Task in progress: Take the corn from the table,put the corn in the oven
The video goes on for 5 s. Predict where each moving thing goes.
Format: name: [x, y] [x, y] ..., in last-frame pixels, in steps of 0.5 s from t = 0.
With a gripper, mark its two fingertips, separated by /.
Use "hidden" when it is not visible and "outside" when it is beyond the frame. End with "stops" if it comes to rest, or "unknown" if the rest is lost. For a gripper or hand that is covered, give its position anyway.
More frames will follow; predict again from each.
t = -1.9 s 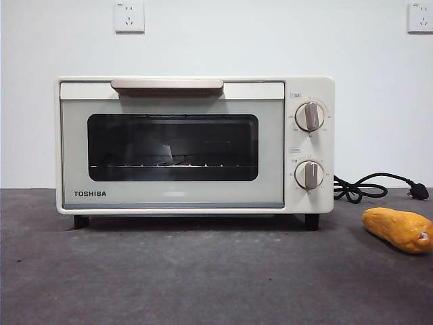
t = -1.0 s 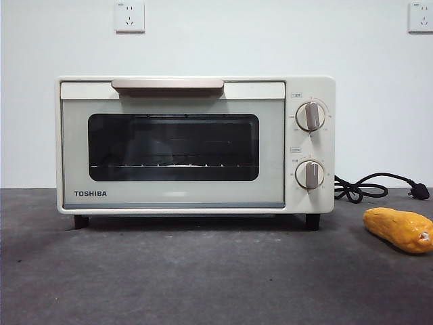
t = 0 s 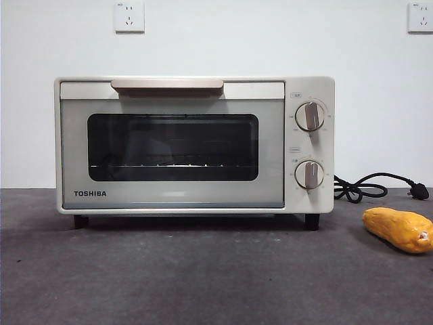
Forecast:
yellow corn cob: [400, 230] [400, 230] [400, 230] [400, 230] [400, 230] [406, 230] [415, 189] [430, 91] hidden hidden hidden
left gripper: outside outside outside outside outside outside outside outside [142, 39]/[145, 37] [148, 67]/[152, 64] [153, 83]/[157, 81]
right gripper: outside [395, 70]/[432, 74] [386, 132]/[431, 137] [380, 184]/[432, 188] [374, 213]/[431, 215] [388, 223]/[428, 220] [404, 187]/[429, 181] [425, 93]/[432, 89] outside outside outside

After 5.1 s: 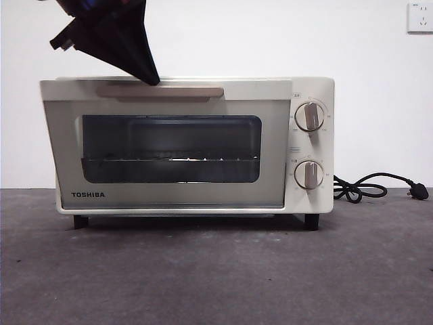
yellow corn cob: hidden hidden hidden hidden hidden hidden [135, 17] [141, 93] [174, 127] [188, 134] [192, 144]
oven door with glass window: [169, 144] [163, 159] [158, 221] stops
left gripper: [154, 85]/[158, 82] [127, 120]/[134, 118] [137, 114]/[144, 111] outside outside outside outside outside outside outside outside
right gripper: outside outside outside outside outside outside [122, 21]/[147, 14] [137, 105]/[157, 81] [167, 135]/[182, 115] [181, 142]/[194, 122] [184, 147]/[200, 123]

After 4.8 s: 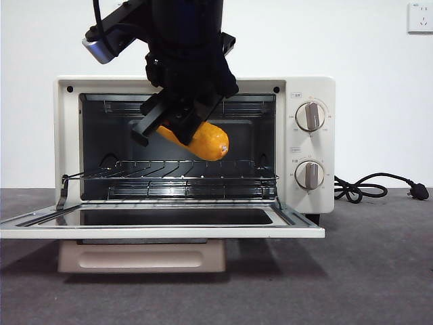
yellow corn cob: [194, 137] [189, 155] [191, 157] [195, 156] [193, 157] [193, 157] [193, 157] [193, 157] [193, 157] [193, 157] [195, 150]
oven door with glass window: [158, 223] [158, 223] [158, 223] [158, 223] [158, 223] [158, 223] [158, 223] [158, 223] [158, 223] [158, 222] [160, 195]
left gripper: outside outside outside outside outside outside [29, 72]/[33, 68] outside outside [7, 252]/[14, 246] [14, 209]/[20, 204]
right gripper: [186, 145]/[199, 125] [181, 151]/[203, 120] [181, 156]/[204, 118] [173, 77]/[209, 44] outside outside outside outside outside [359, 0]/[362, 1] [367, 14]/[358, 11]

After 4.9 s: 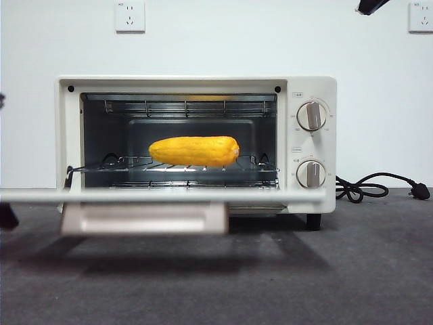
oven door with glass window: [158, 202] [169, 144] stops
left gripper: [11, 228]/[17, 223] [39, 74]/[43, 70] [13, 36]/[18, 32] [12, 29]/[17, 25] [12, 29]/[17, 25] outside outside outside outside outside outside
right gripper: [367, 14]/[359, 11] [364, 13]/[356, 9] [353, 10]/[345, 6] [360, 12]/[352, 9] [363, 14]/[356, 11] stops

